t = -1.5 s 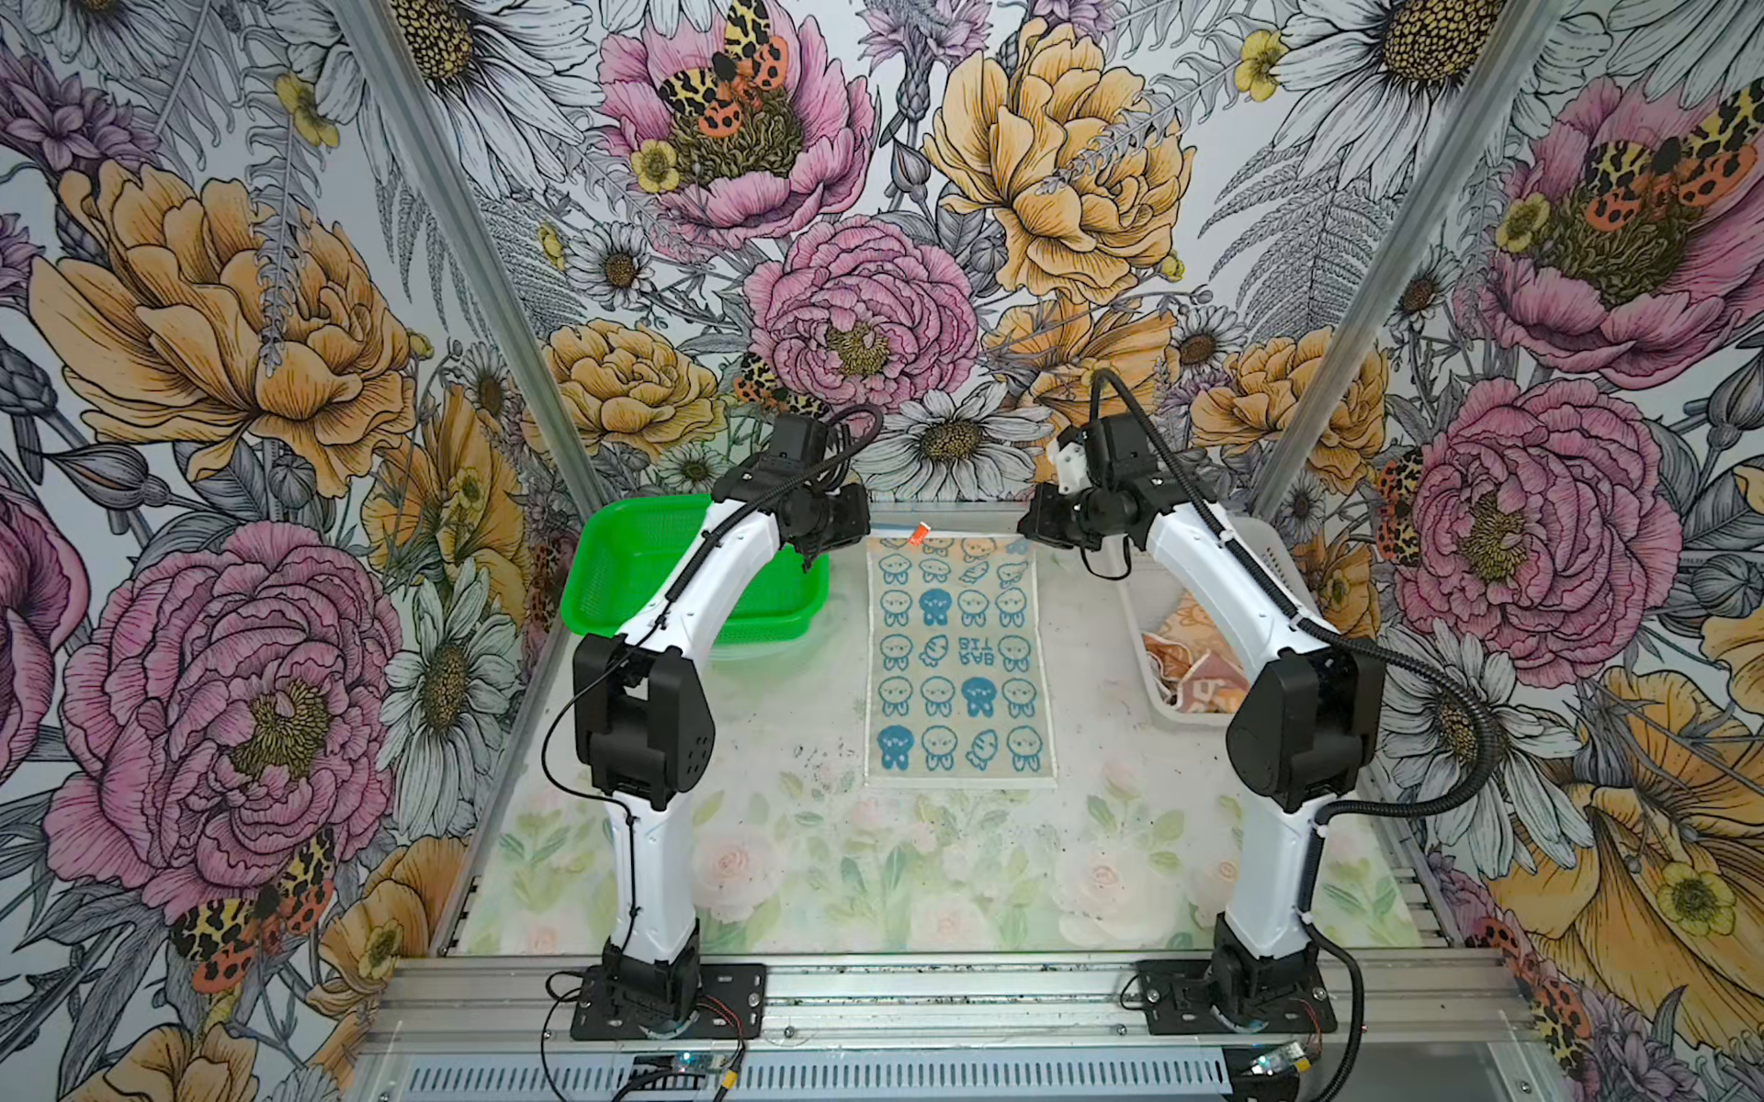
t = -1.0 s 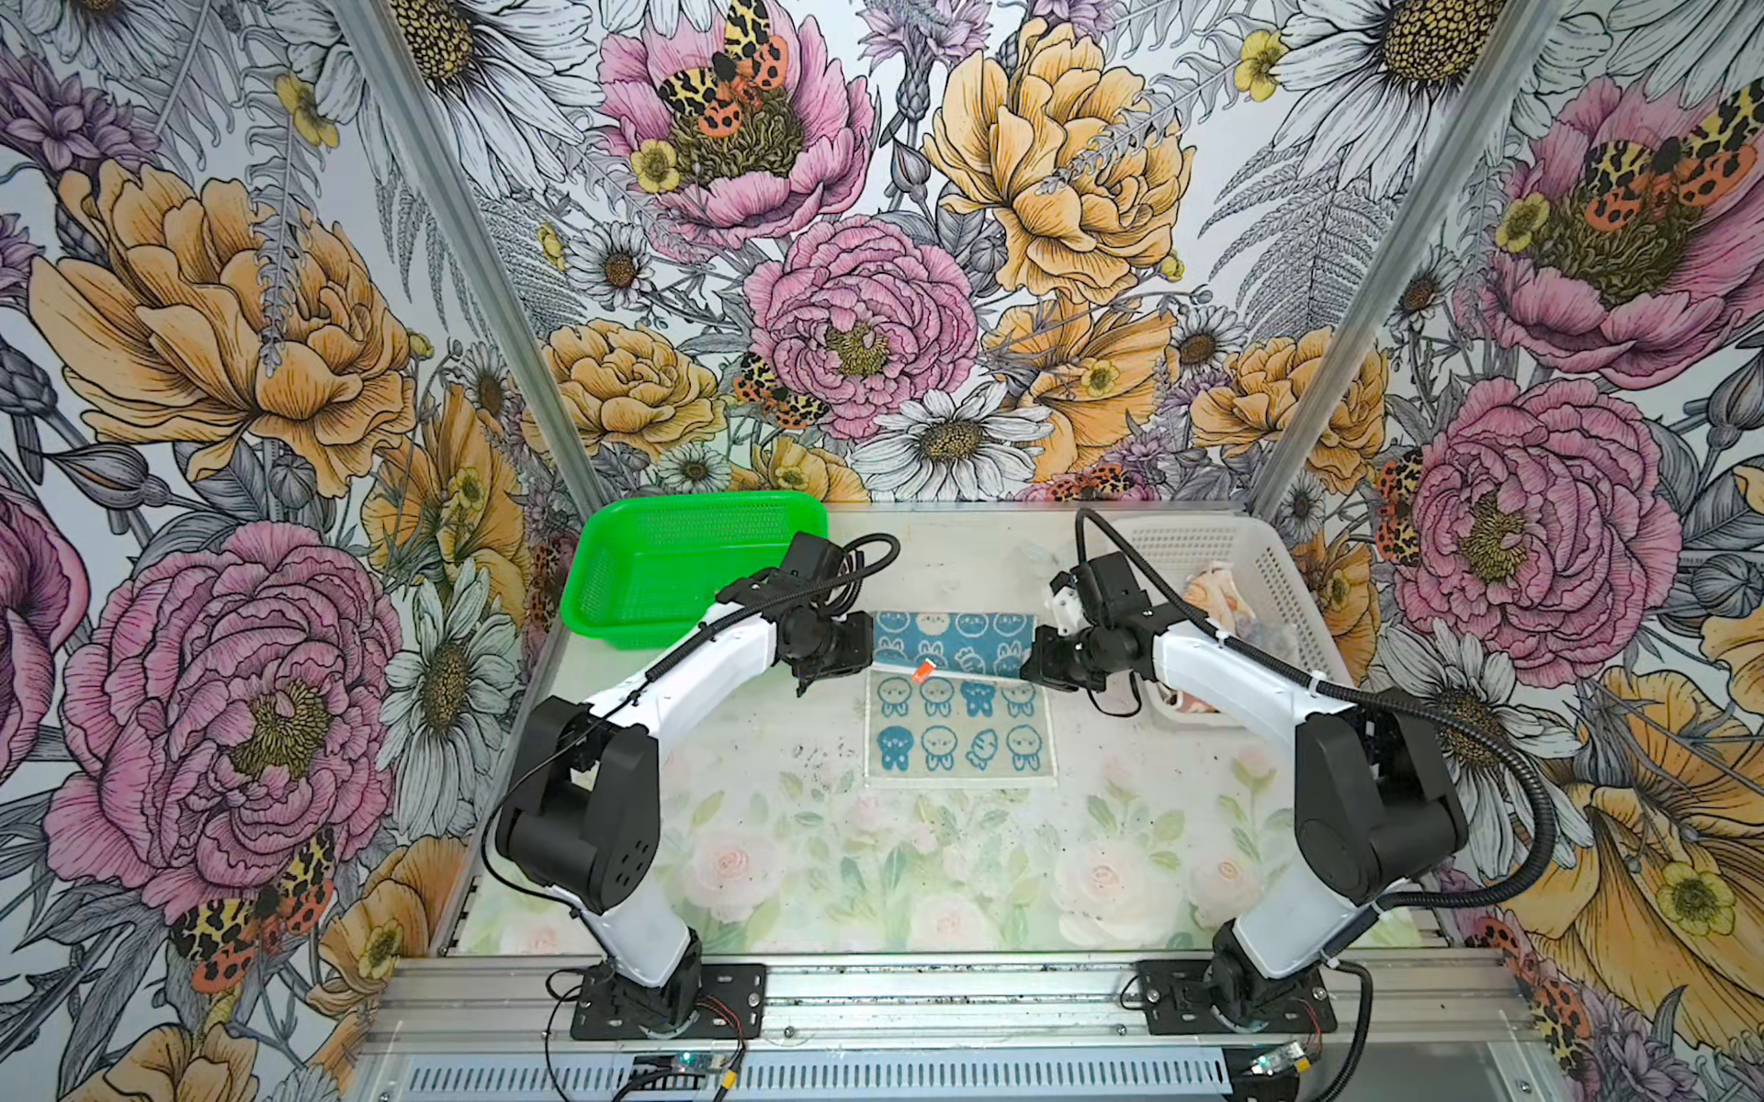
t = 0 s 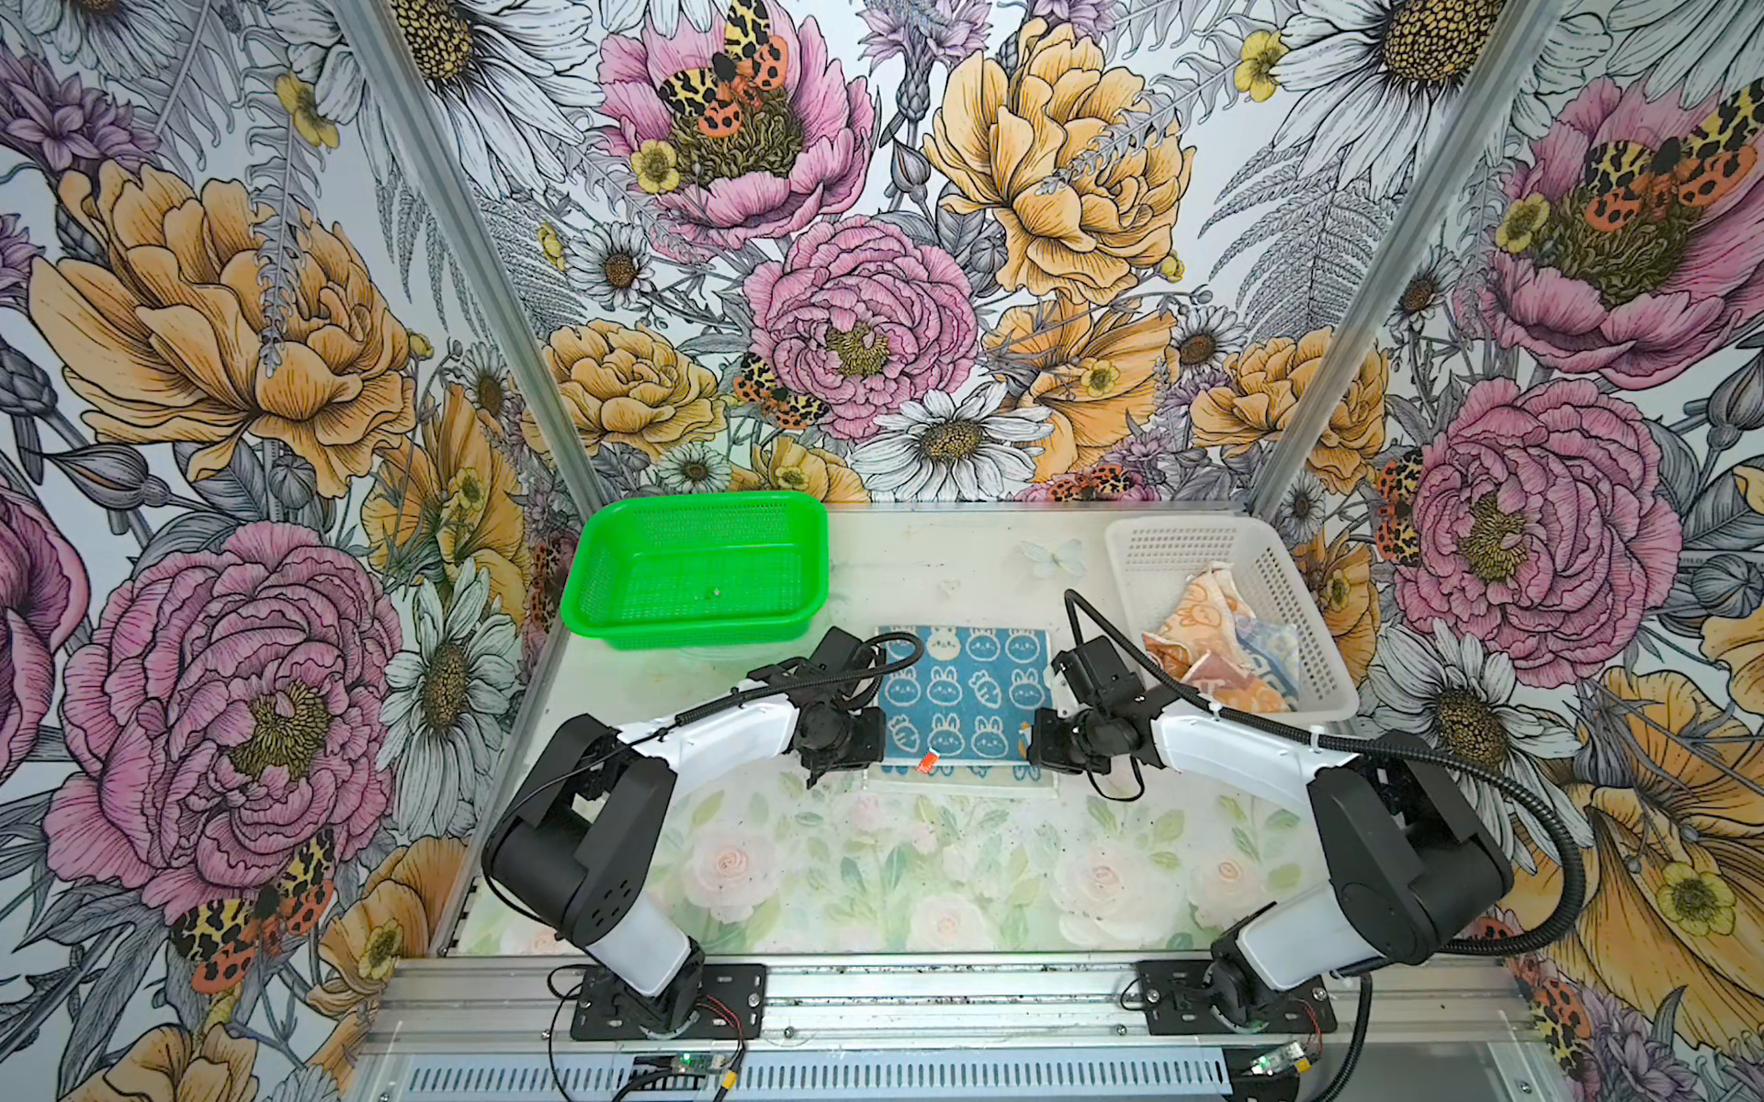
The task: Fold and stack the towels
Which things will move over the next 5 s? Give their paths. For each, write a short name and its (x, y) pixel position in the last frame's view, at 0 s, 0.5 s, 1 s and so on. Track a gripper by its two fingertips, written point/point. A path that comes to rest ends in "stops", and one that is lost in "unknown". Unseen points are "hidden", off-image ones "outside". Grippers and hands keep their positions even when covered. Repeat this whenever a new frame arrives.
left gripper: (879, 758)/(879, 763) (879, 756)/(879, 762) (879, 755)/(879, 760) (873, 726)/(873, 731) (875, 750)/(875, 756) (880, 768)/(877, 776) (897, 696)/(893, 717) (930, 623)/(912, 647) (940, 616)/(913, 636) (942, 604)/(918, 624) (942, 601)/(918, 618)
right gripper: (1031, 755)/(1034, 760) (1035, 758)/(1036, 763) (1039, 760)/(1039, 766) (1043, 747)/(1044, 752) (1039, 770)/(1041, 775) (1030, 773)/(1037, 788) (1017, 715)/(1026, 740) (998, 641)/(1015, 665) (983, 616)/(1010, 638) (988, 607)/(1015, 624) (1008, 611)/(1027, 623)

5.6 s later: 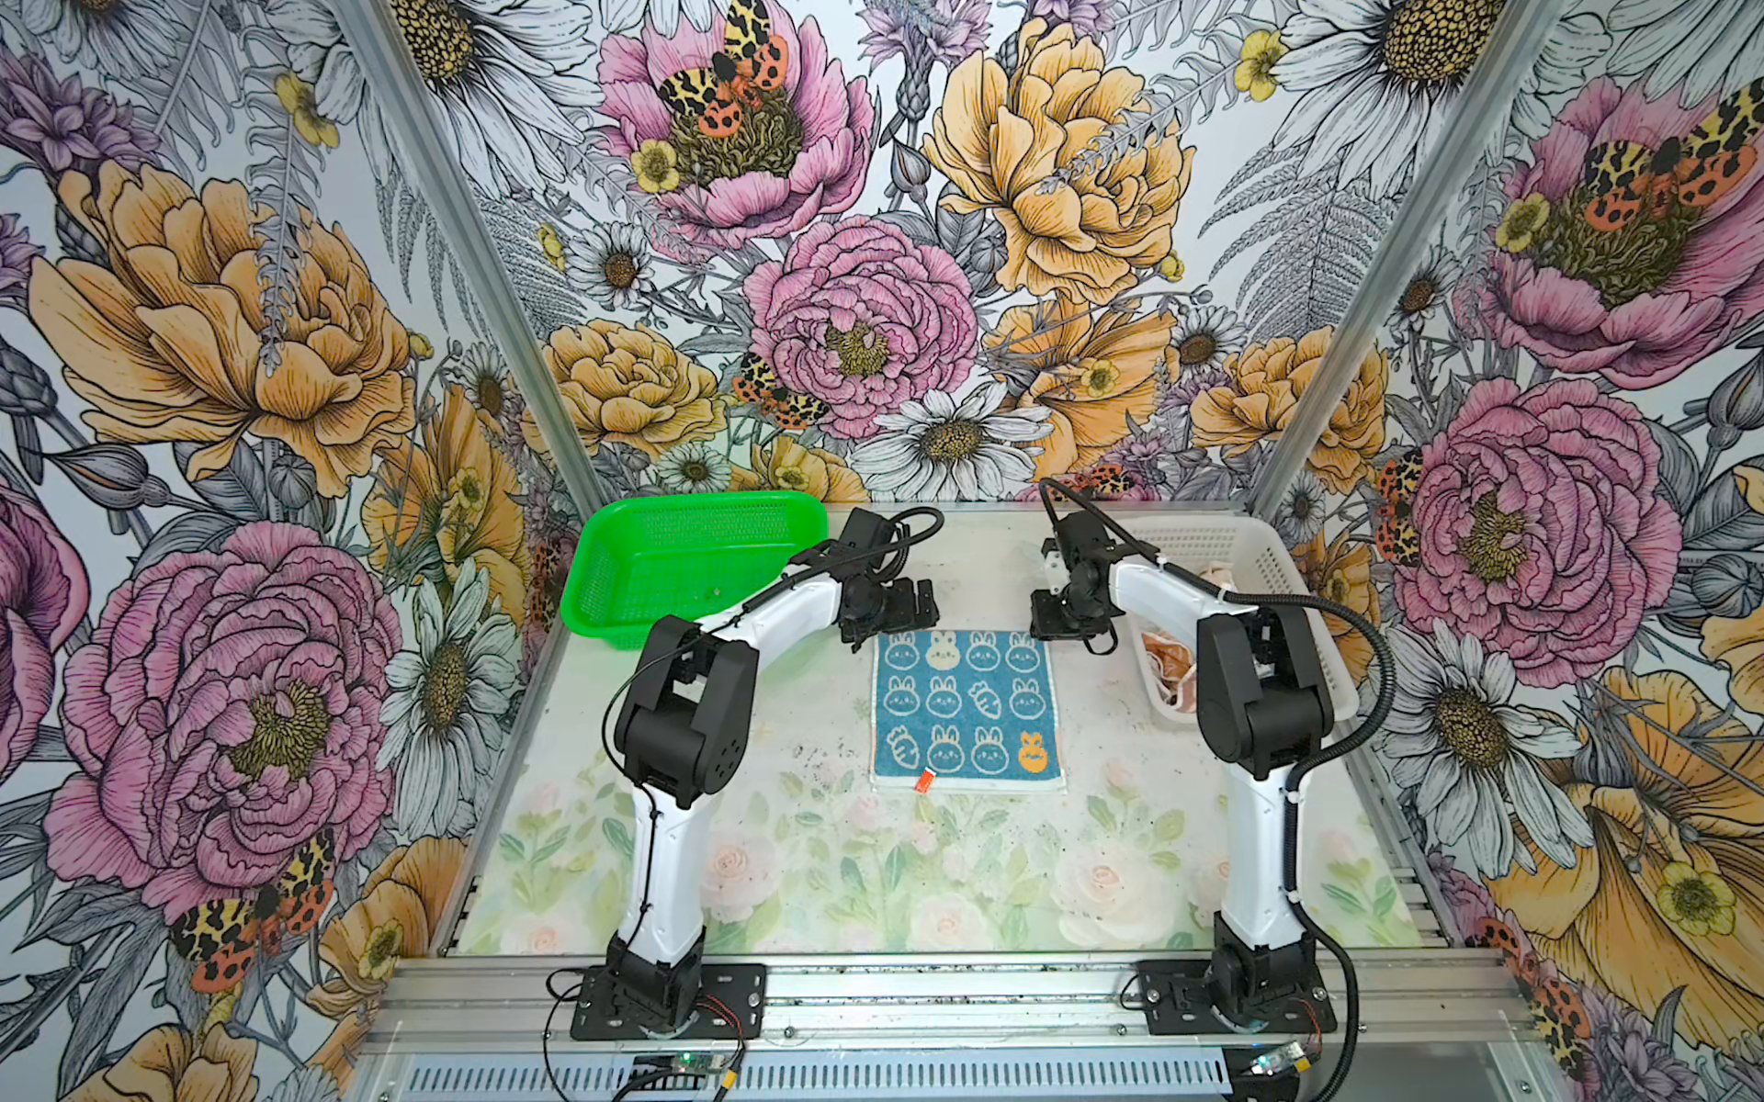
left gripper: (937, 617)/(907, 631) (922, 626)/(896, 638) (901, 636)/(887, 641) (894, 639)/(885, 642) (893, 638)/(885, 640) (893, 635)/(885, 638) (890, 617)/(881, 620) (882, 625)/(877, 631) (886, 680)/(880, 685) (885, 687)/(880, 692) (880, 662)/(875, 668)
right gripper: (1034, 631)/(1042, 639) (1033, 637)/(1041, 642) (1031, 639)/(1040, 642) (1031, 639)/(1039, 642) (1031, 639)/(1039, 642) (1031, 638)/(1039, 642) (1036, 630)/(1043, 635) (1045, 645)/(1050, 650) (1043, 701)/(1048, 707) (1037, 705)/(1043, 711) (1033, 676)/(1038, 681)

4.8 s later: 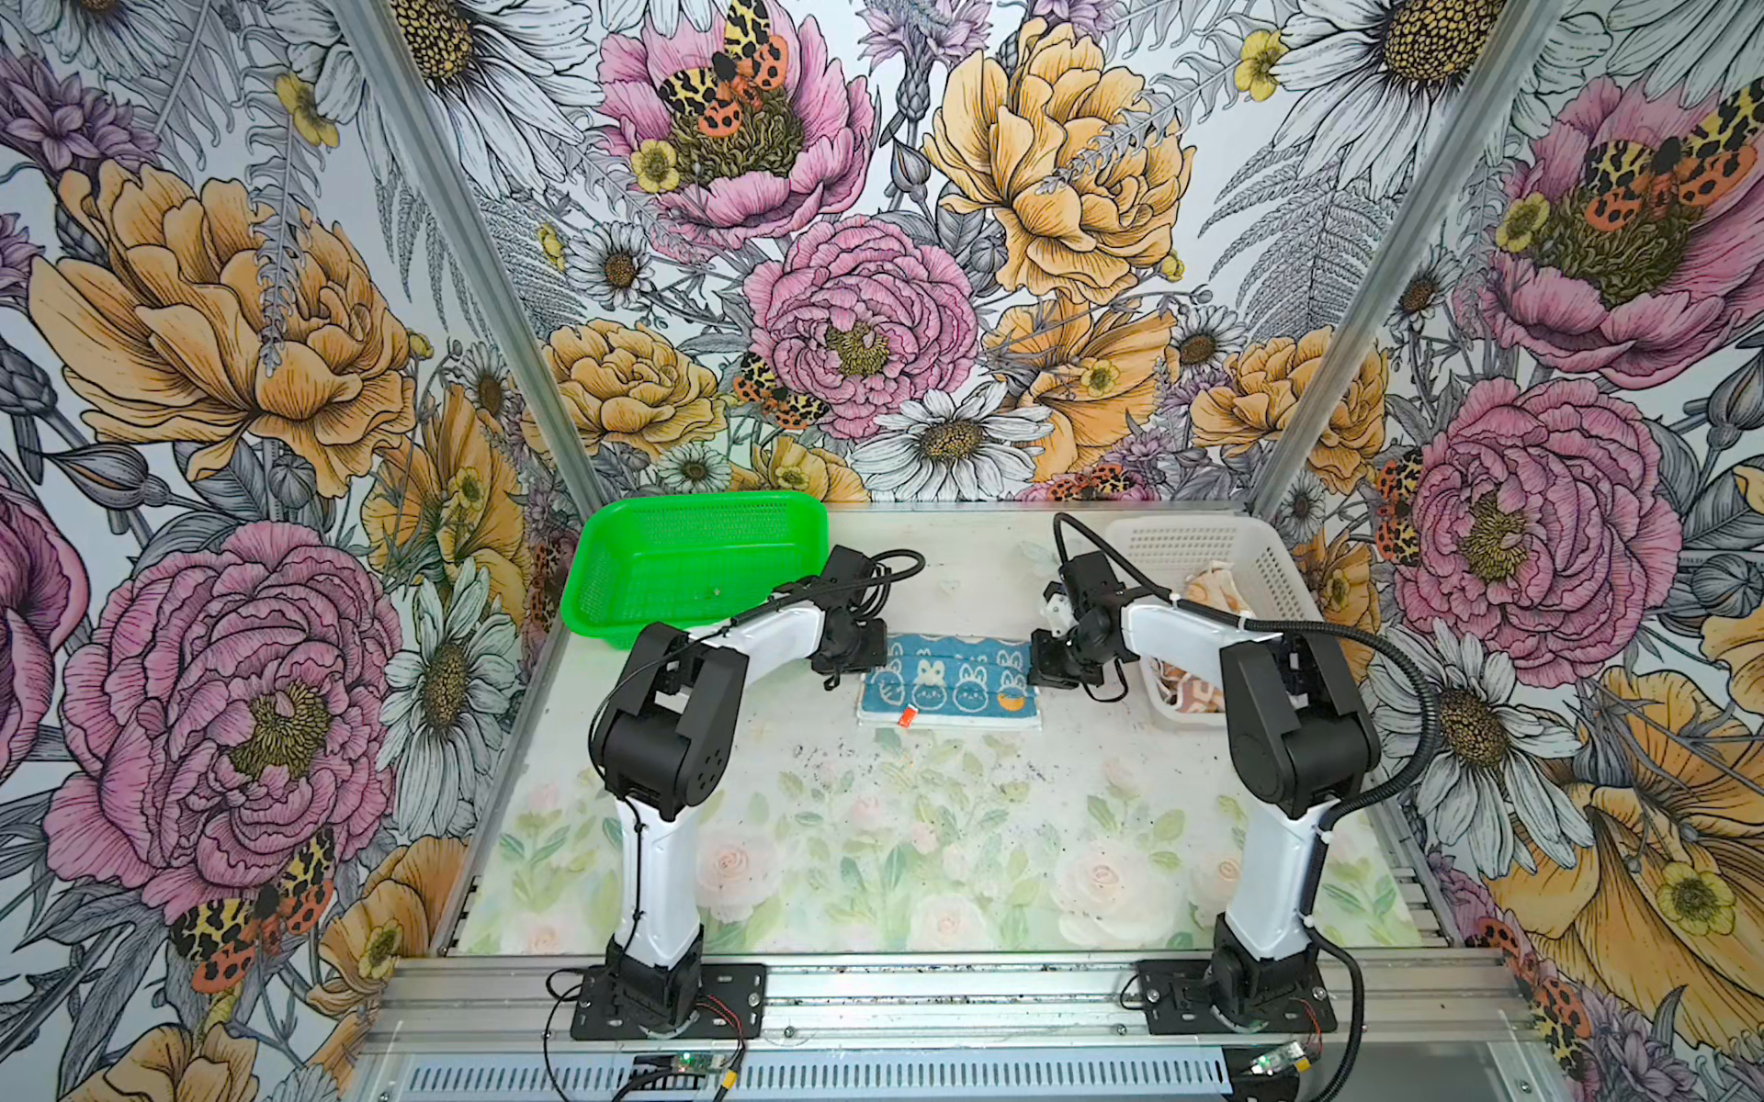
left gripper: (882, 664)/(877, 669) (877, 658)/(871, 664) (885, 678)/(879, 683) (885, 673)/(879, 679) (885, 672)/(880, 678) (886, 683)/(881, 688) (882, 634)/(877, 639) (884, 620)/(879, 625) (883, 652)/(877, 658) (882, 666)/(877, 671) (891, 660)/(885, 673)
right gripper: (1031, 678)/(1036, 683) (1036, 672)/(1042, 678) (1042, 691)/(1047, 697) (1044, 689)/(1050, 695) (1046, 689)/(1052, 694) (1041, 692)/(1047, 697) (1040, 654)/(1045, 659) (1041, 630)/(1047, 636) (1042, 665)/(1047, 670) (1037, 693)/(1043, 698) (1025, 695)/(1036, 705)

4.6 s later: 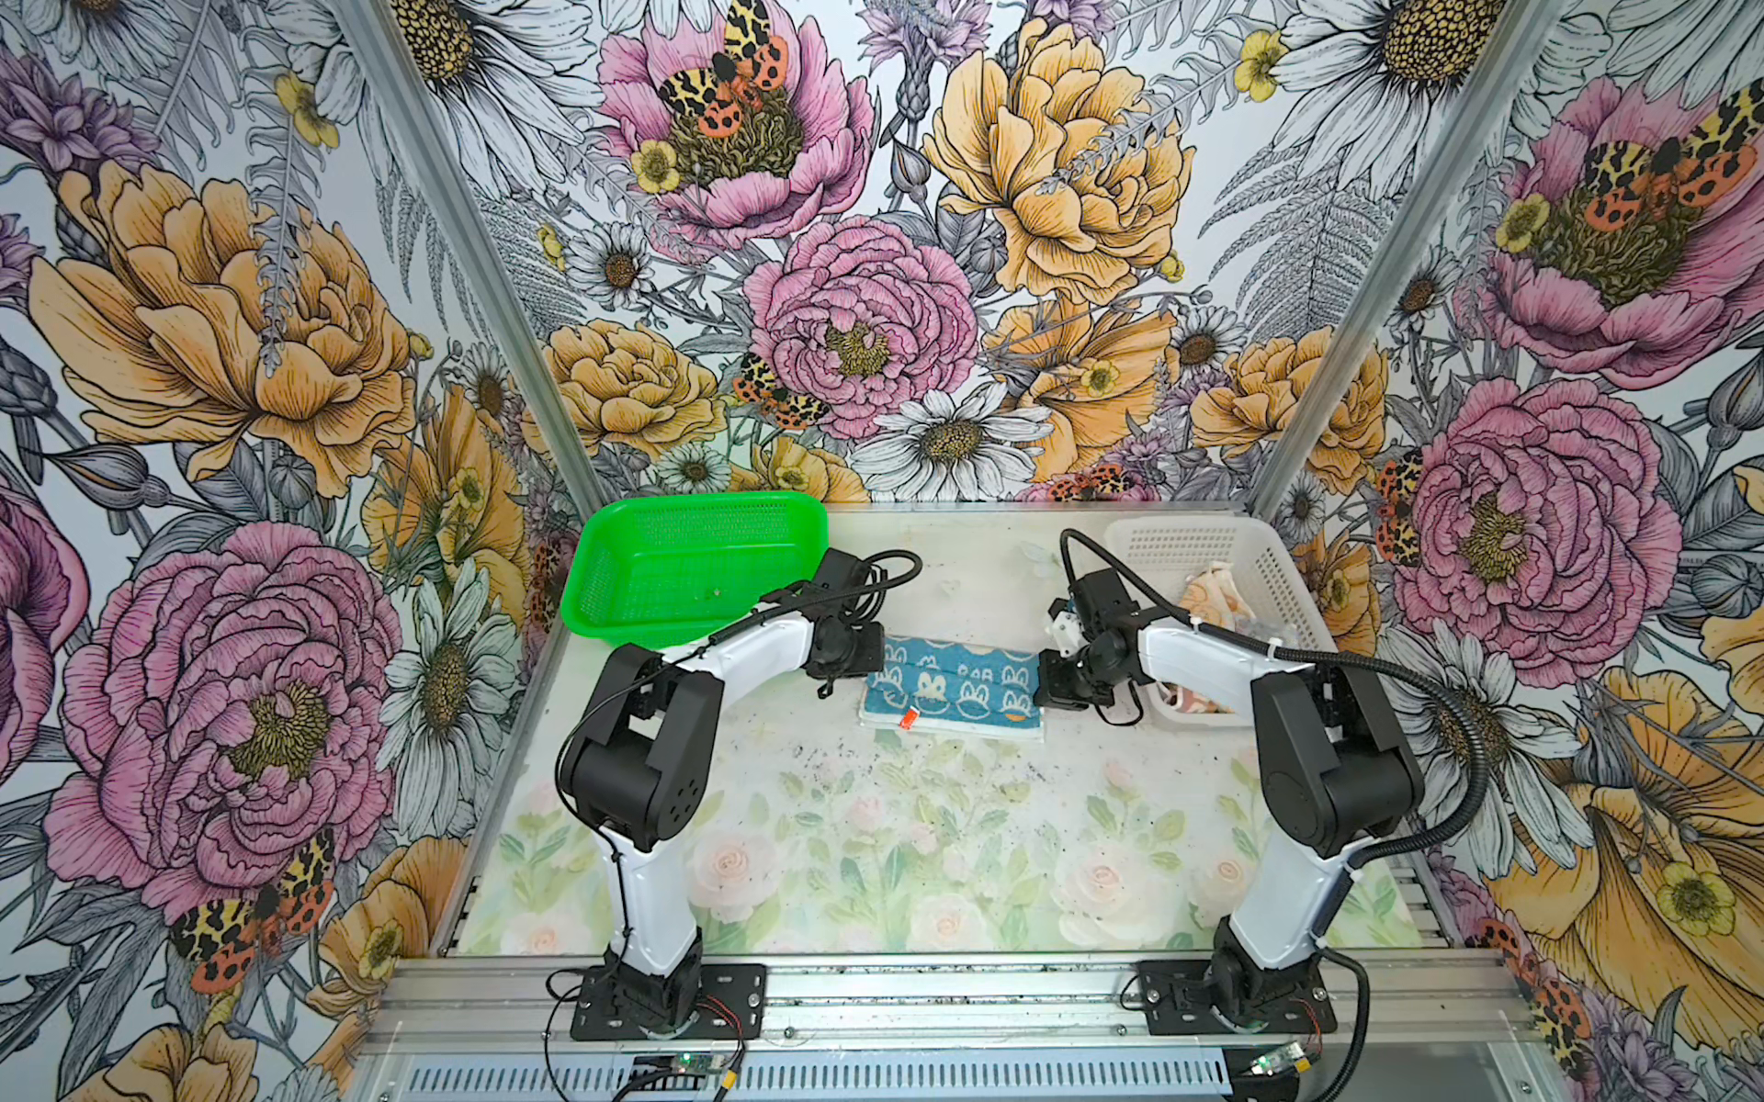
left gripper: (882, 667)/(877, 672) (895, 658)/(888, 674) (903, 652)/(895, 676) (881, 680)/(871, 694) (874, 686)/(868, 697) (882, 690)/(872, 701) (894, 689)/(878, 701) (928, 663)/(894, 687) (934, 671)/(896, 697) (923, 668)/(888, 680) (907, 683)/(877, 687)
right gripper: (1036, 697)/(1042, 703) (1021, 694)/(1033, 705) (1008, 694)/(1027, 711) (1021, 712)/(1033, 721) (1030, 714)/(1038, 722) (1027, 716)/(1039, 726) (1020, 715)/(1038, 727) (996, 695)/(1027, 714) stops

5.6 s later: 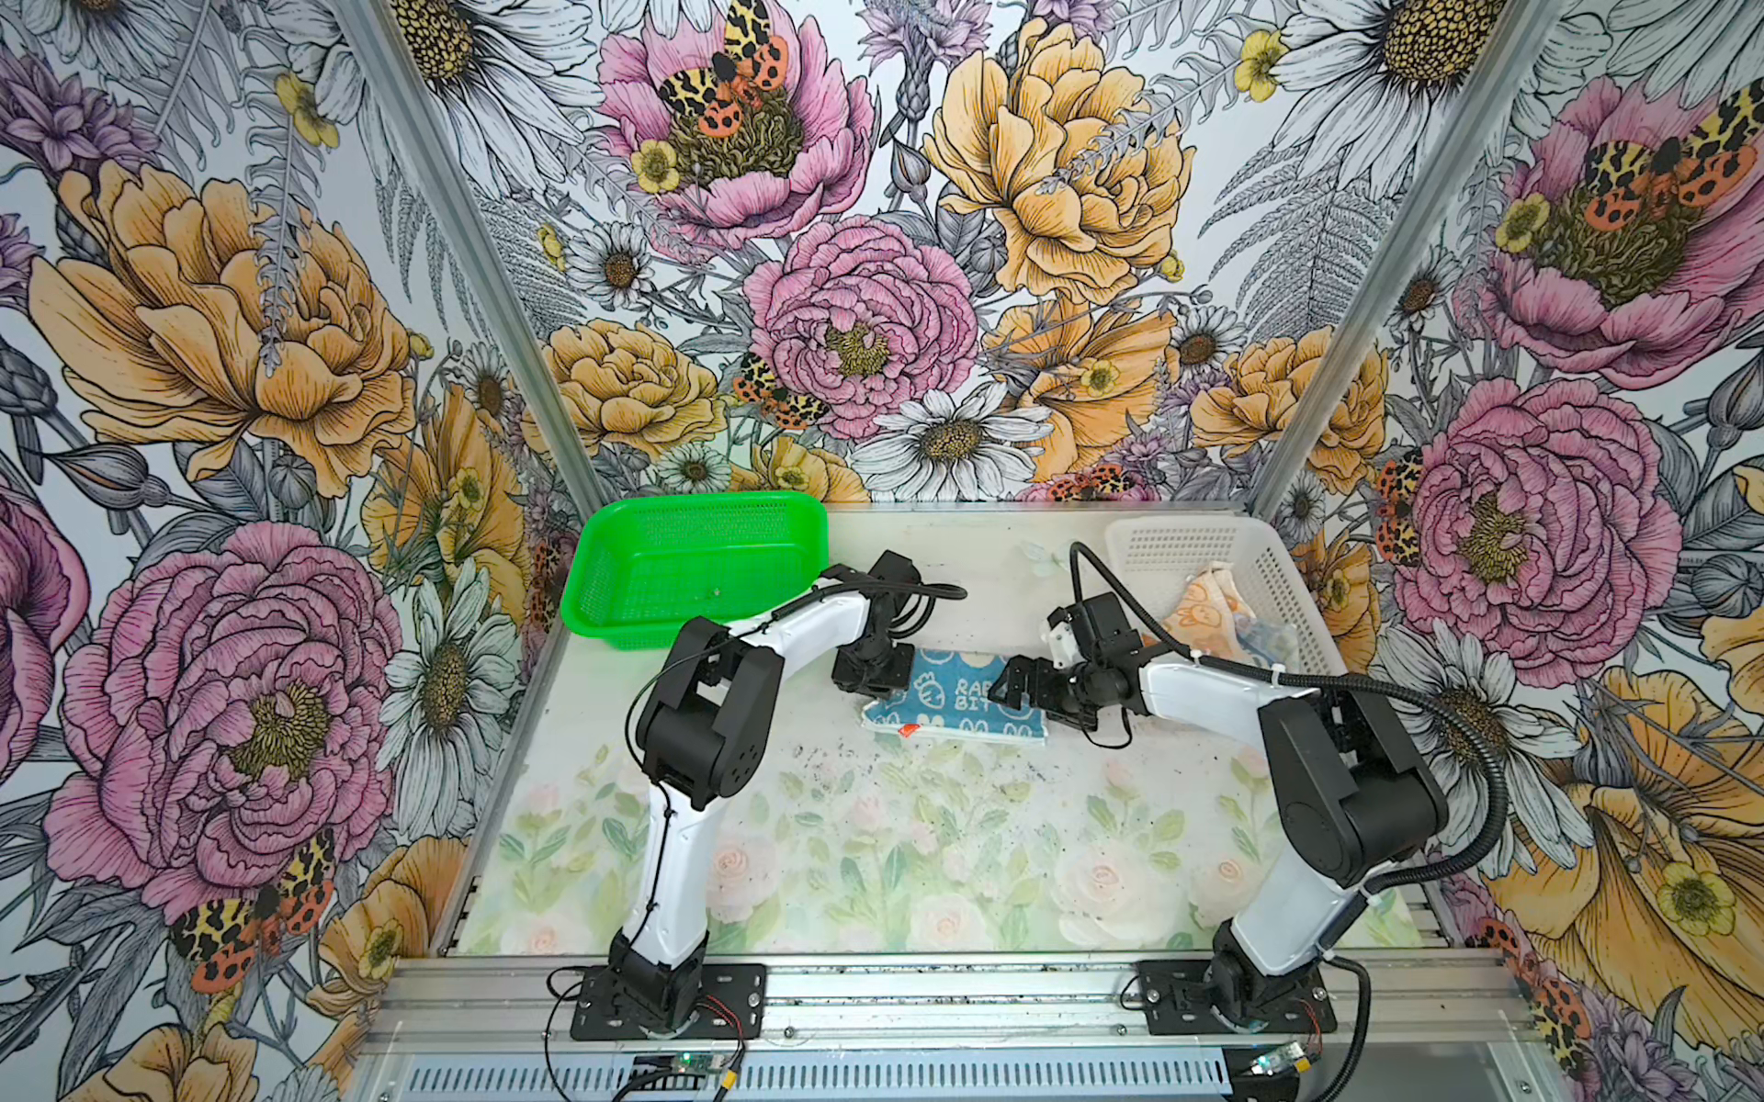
blue bunny-print towel: (954, 694) (926, 661) (859, 605) (791, 548) (750, 570) (729, 587) stops
left gripper: (901, 692)/(882, 694) (890, 636)/(874, 636) (823, 592)/(808, 594) (755, 548)/(741, 551) (721, 573)/(706, 575) (709, 588)/(692, 591) (705, 590)/(679, 591) (800, 570)/(771, 576) (916, 532)/(888, 547) (1030, 511)/(998, 532) (1068, 534)/(1034, 558)
right gripper: (989, 692)/(1017, 708) (987, 680)/(1011, 694) (937, 623)/(965, 639) (887, 565)/(918, 584) (878, 571)/(905, 586) (880, 581)/(908, 594) (884, 593)/(913, 604) (1012, 588)/(1040, 601) (1157, 595)/(1181, 610) (1190, 654)/(1209, 671) (1195, 664)/(1211, 680)

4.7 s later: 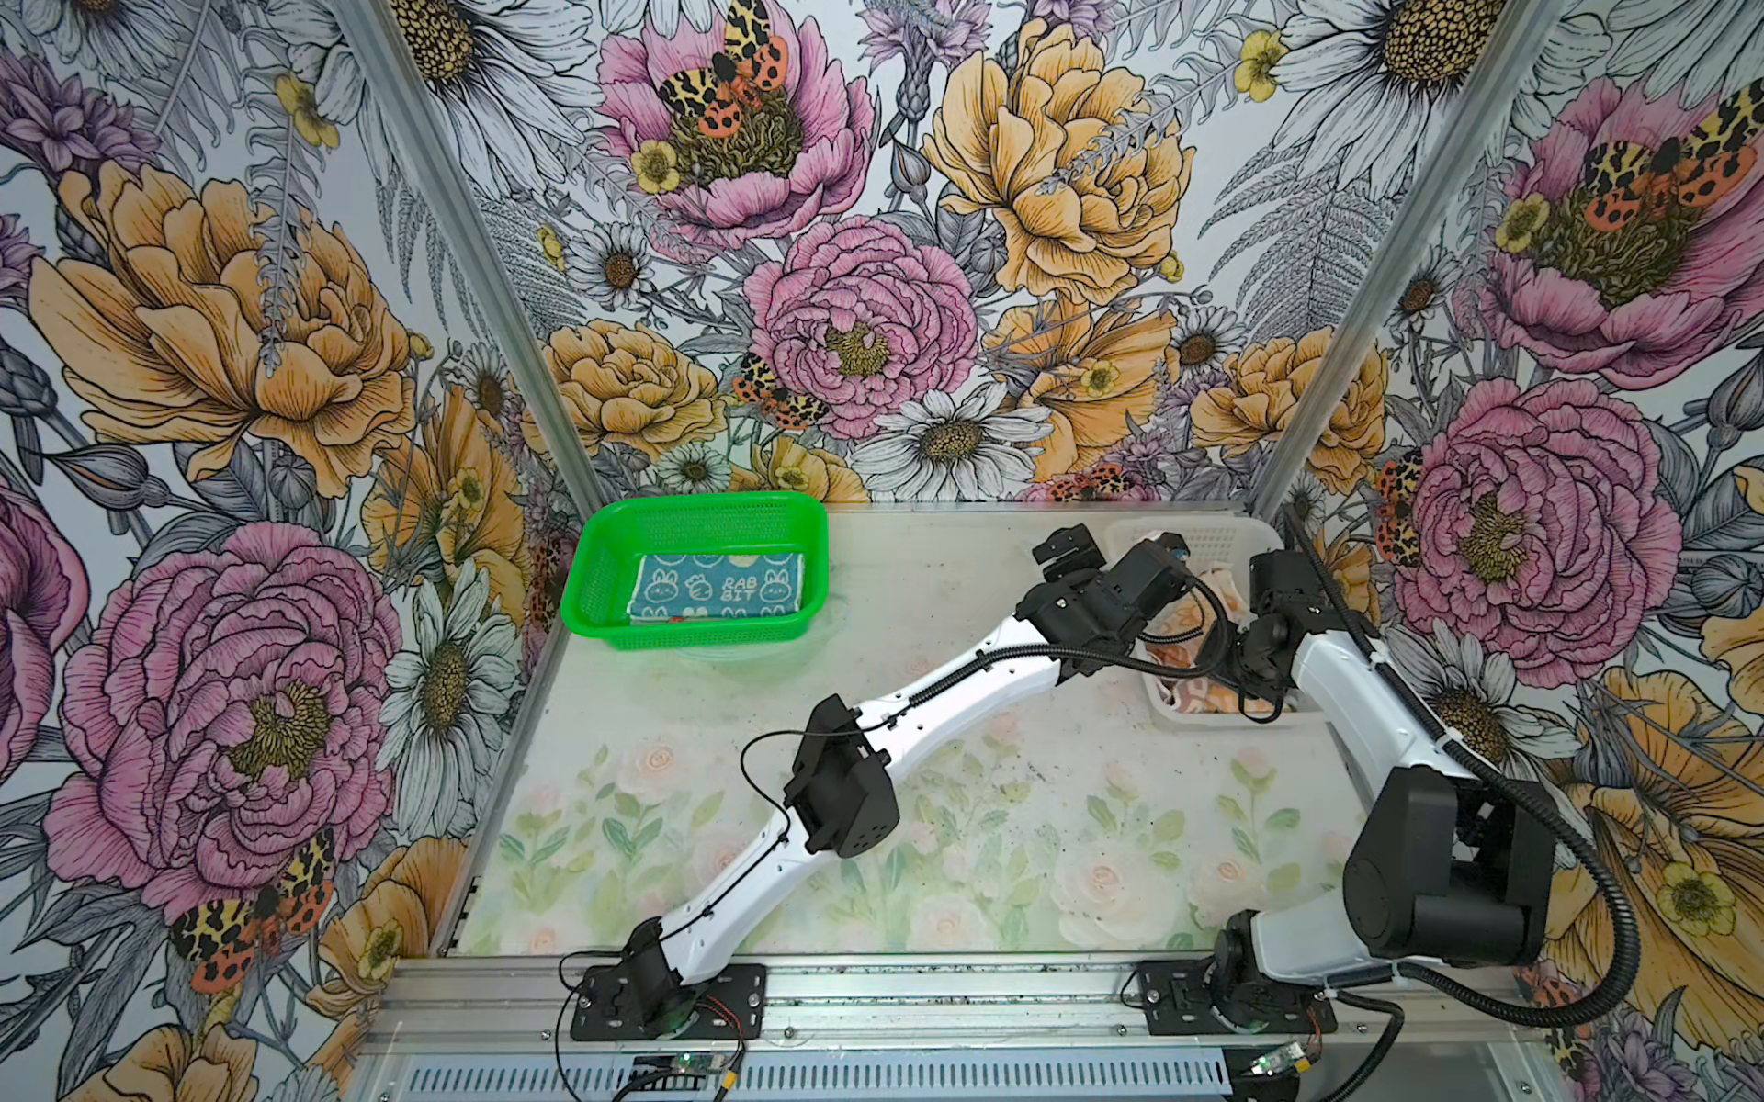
orange, red and pale blue patterned towel: (1221, 645) (1221, 645) (1220, 645) (1218, 647) (1146, 601) (964, 601) (945, 627) (945, 631) (946, 631) (956, 634) (970, 636)
left gripper: (1075, 534)/(1042, 557) (1061, 534)/(1028, 559) (1045, 547)/(1006, 575) (1017, 540)/(973, 581) (889, 529)/(860, 560) (880, 544)/(875, 576) (874, 579)/(874, 614) (877, 586)/(876, 620) (891, 593)/(886, 628) (916, 612)/(915, 648) (918, 612)/(915, 650)
right gripper: (1196, 664)/(1213, 680) (1194, 664)/(1210, 680) (1193, 672)/(1203, 683) (1191, 661)/(1199, 669) (1134, 541)/(1142, 550) (1002, 521)/(1010, 531) (977, 606)/(985, 622) (974, 638)/(984, 651) (983, 650)/(991, 658) (997, 644)/(1003, 652) (1031, 623)/(1036, 631)

